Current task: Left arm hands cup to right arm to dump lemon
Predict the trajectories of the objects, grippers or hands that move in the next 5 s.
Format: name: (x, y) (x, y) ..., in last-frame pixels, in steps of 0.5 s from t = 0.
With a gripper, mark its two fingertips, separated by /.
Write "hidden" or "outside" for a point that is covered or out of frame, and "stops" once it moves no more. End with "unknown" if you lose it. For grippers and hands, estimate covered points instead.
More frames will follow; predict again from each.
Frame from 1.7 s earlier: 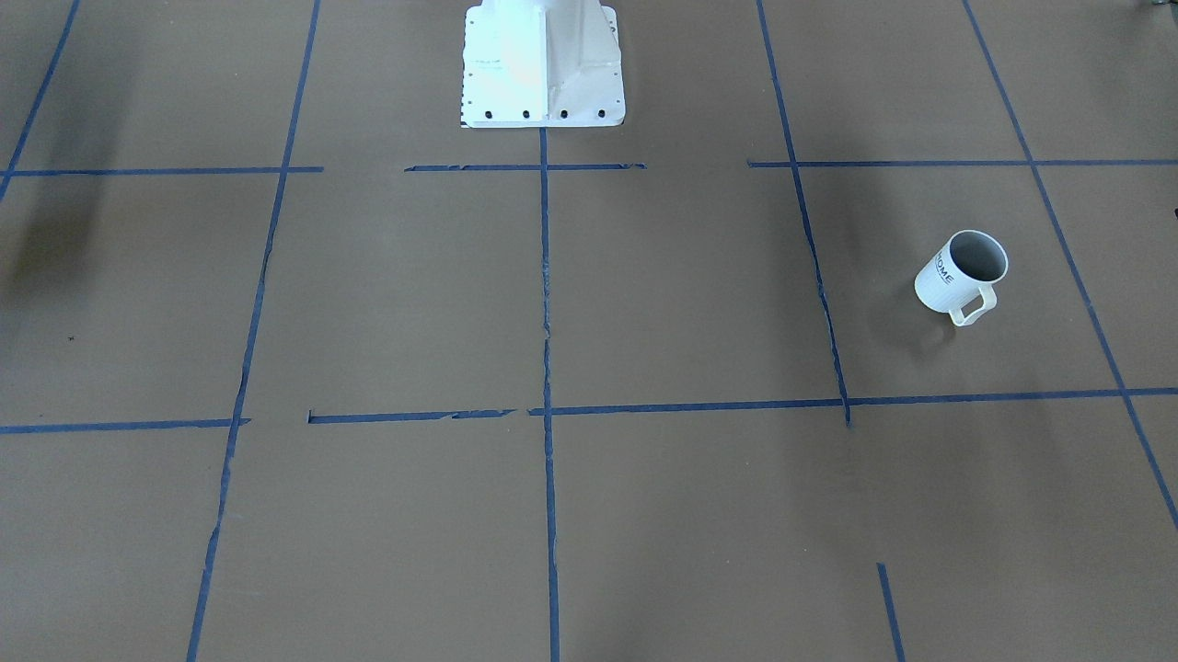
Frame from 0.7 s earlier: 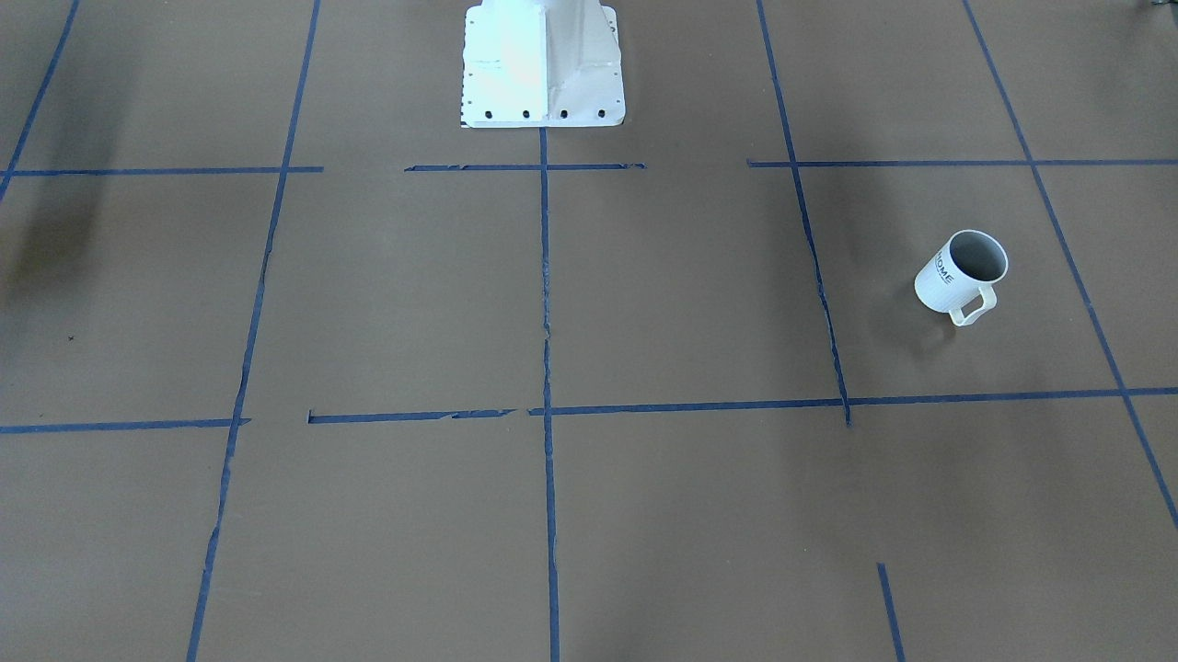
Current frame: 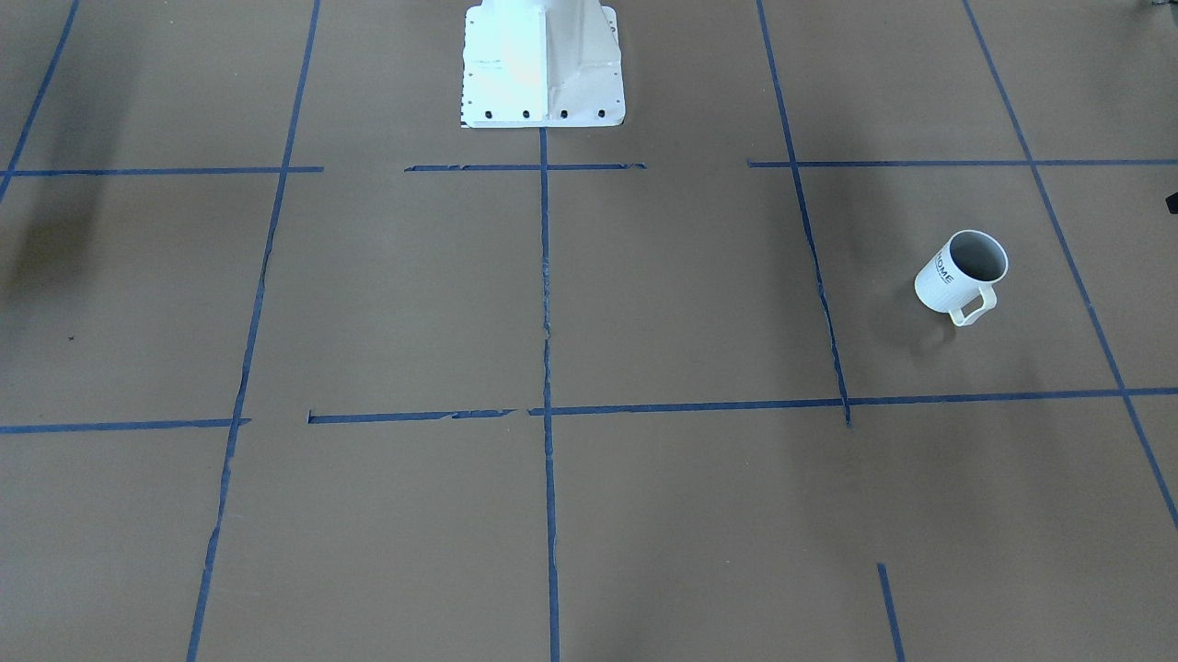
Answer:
white mug: (959, 278) (959, 278) (959, 278) (959, 278) (959, 278) (919, 275) (770, 265) (620, 255) (522, 270) (487, 284) (457, 281)
yellow-green lemon: hidden hidden hidden hidden hidden hidden hidden hidden (520, 271) (487, 284) (457, 283)
robot's left gripper: outside/(1165, 209) outside/(1124, 221) (1115, 254)/(1056, 244) (1039, 263)/(982, 254) (1021, 278)/(972, 272) (968, 282)/(965, 282) (779, 273)/(777, 273) (604, 246)/(601, 246) (551, 265)/(548, 266) (505, 281)/(501, 282) (486, 273)/(483, 274)
robot's right gripper: outside outside outside outside outside outside outside (133, 216)/(71, 243) (282, 210)/(216, 242) (398, 182)/(328, 218) (442, 163)/(368, 197)

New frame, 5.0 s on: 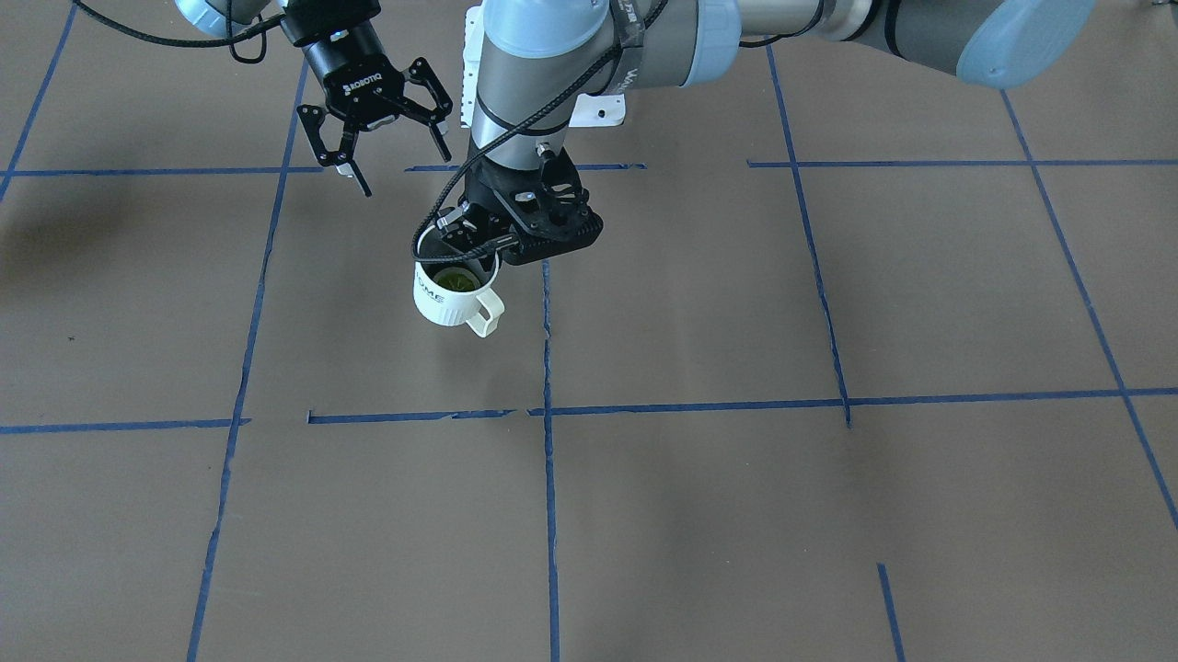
white mug: (456, 281) (447, 258) (438, 234) (430, 213) (424, 201) (419, 189) (386, 196) (295, 202) (132, 194) (69, 206) (5, 219)
yellow-green lemon: (456, 283) (448, 260) (439, 237) (431, 217) (426, 206) (421, 196) (390, 204) (361, 215) hidden hidden hidden
robot's left gripper: (486, 272)/(482, 273) (475, 253)/(471, 254) (473, 232)/(469, 232) (457, 195)/(453, 195) (451, 180)/(447, 180) (444, 165)/(438, 165) (484, 122)/(402, 110) (521, 136)/(433, 124) (561, 150)/(475, 140) (568, 154)/(483, 145) (571, 154)/(486, 146)
robot's right gripper: (443, 164)/(369, 197) (464, 175)/(390, 203) (463, 179)/(388, 204) (462, 179)/(387, 204) (461, 181)/(387, 206) (454, 198)/(388, 219) (432, 212)/(364, 230) (315, 233)/(238, 244) (161, 205)/(93, 225) (56, 197)/outside outside

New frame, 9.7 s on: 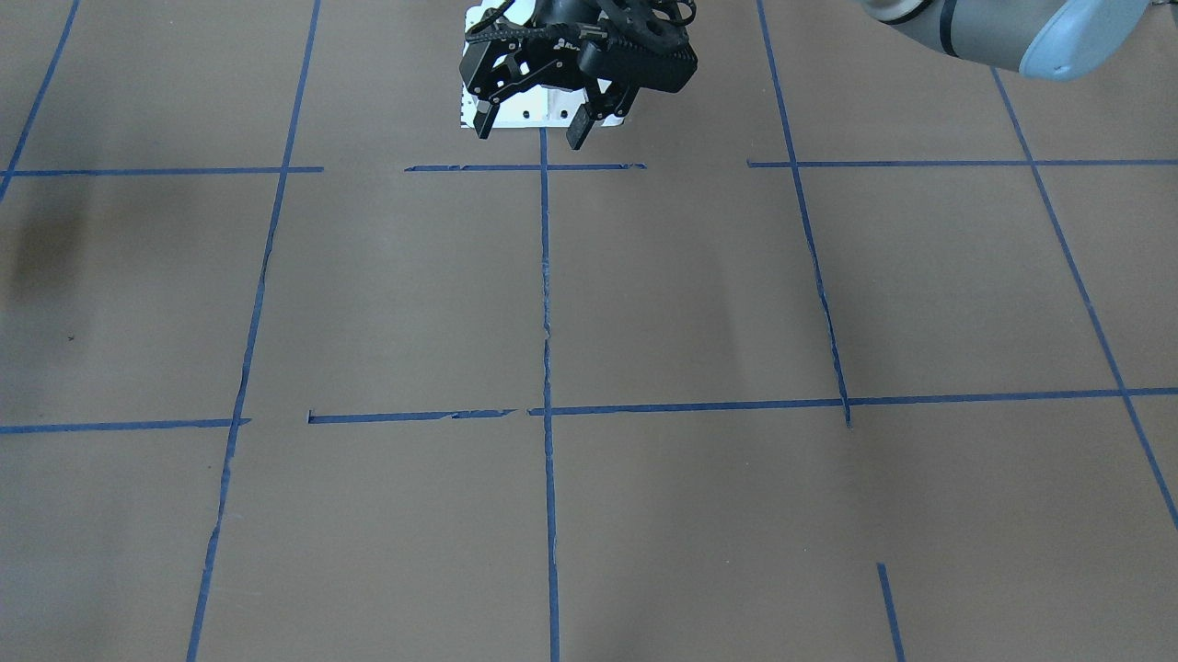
white mug: hidden hidden hidden (219, 240) (382, 204) (404, 205) (427, 205) (449, 206) (454, 198) (457, 192) (458, 189)
robot's left gripper: (568, 147)/(482, 135) (570, 152)/(484, 142) (571, 158)/(485, 149) (575, 184)/(489, 181) (570, 186)/(484, 186) (552, 170)/(467, 173) (532, 177)/(453, 184) (522, 177)/(455, 184) (499, 182)/(474, 185) (494, 184)/(490, 184) (504, 171)/(499, 171)
robot's right gripper: outside outside (51, 274)/(66, 288) (263, 254)/(203, 273) (428, 226)/(353, 236) (473, 228)/(399, 232) (482, 229)/(409, 229) (481, 228)/(408, 227) (486, 220)/(413, 219) (493, 216)/(416, 214) (485, 234)/(410, 231)

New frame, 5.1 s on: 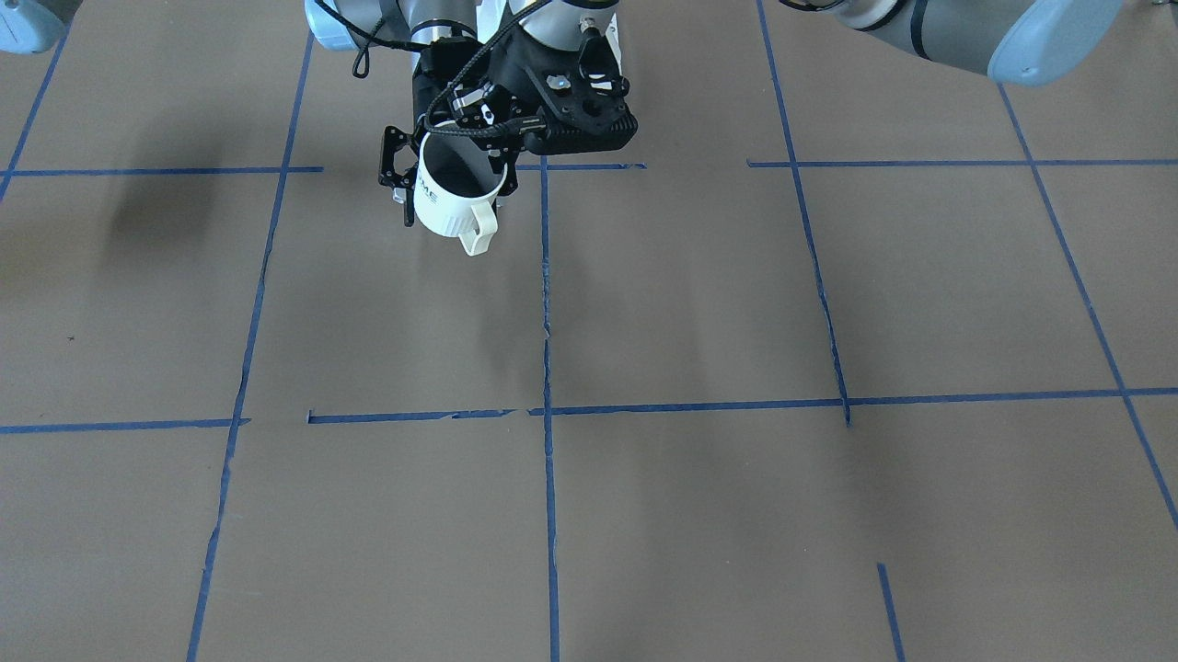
white mug: (458, 188) (635, 218) (812, 249) (912, 264) (959, 270) stops
robot's left gripper: (522, 173)/(518, 174) (715, 212)/(711, 212) (938, 261)/(934, 260) (995, 279)/(992, 278) (1011, 265)/(999, 263) (1158, 263)/(1098, 257) outside/(1171, 220) outside/(1176, 201) outside outside outside
robot's right gripper: (486, 237)/(412, 235) (449, 256)/(368, 263) (319, 266)/(229, 280) (220, 260)/(129, 277) (152, 244)/(61, 261) (1, 221)/outside outside outside outside outside outside

